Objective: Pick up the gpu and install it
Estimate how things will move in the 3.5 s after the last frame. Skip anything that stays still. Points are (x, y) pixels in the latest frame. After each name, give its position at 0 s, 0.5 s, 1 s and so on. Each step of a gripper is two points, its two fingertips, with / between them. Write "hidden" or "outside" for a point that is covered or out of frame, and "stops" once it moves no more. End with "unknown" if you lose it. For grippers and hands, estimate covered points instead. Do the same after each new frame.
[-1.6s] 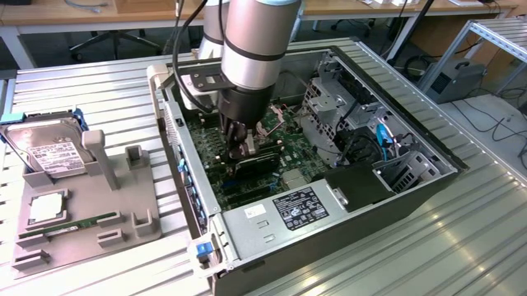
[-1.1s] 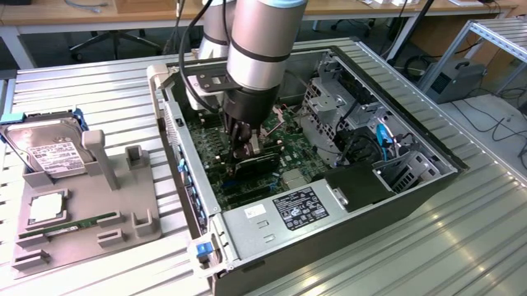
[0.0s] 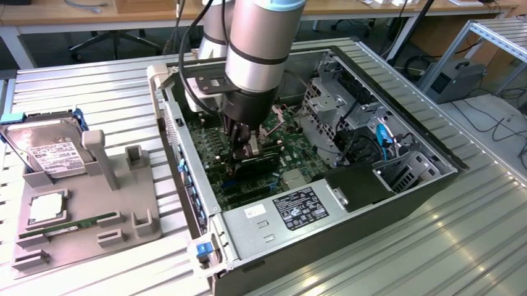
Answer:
gripper: (233, 162)/(234, 163) (233, 163)/(233, 163) (232, 162)/(232, 162) (232, 158)/(233, 159) (235, 156)/(235, 156) (246, 153)/(247, 153) (264, 148)/(264, 148) (268, 147)/(268, 147)

